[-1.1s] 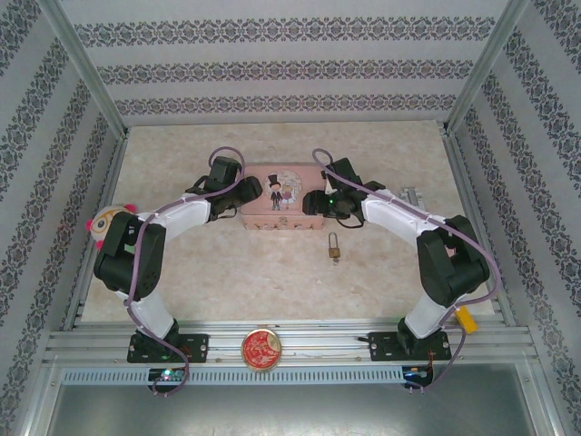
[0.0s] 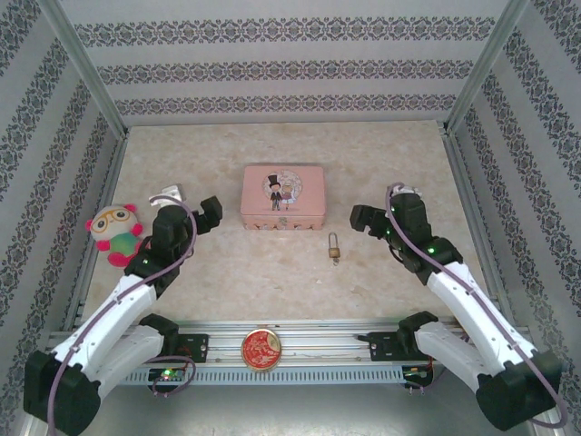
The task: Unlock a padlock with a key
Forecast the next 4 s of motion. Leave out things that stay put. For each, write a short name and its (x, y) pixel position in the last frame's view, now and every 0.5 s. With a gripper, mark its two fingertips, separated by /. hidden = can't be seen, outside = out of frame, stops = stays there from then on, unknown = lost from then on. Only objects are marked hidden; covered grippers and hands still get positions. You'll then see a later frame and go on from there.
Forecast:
robot's left gripper: (180, 206)/(211, 197) (155, 214)/(190, 207) (157, 210)/(190, 205) (170, 207)/(201, 206) (179, 198)/(209, 201) stops
robot's right gripper: (358, 211)/(390, 217) (375, 215)/(408, 221) (385, 210)/(419, 216) (393, 214)/(428, 221) (386, 213)/(419, 217) (387, 204)/(418, 208) (373, 195)/(403, 193) stops

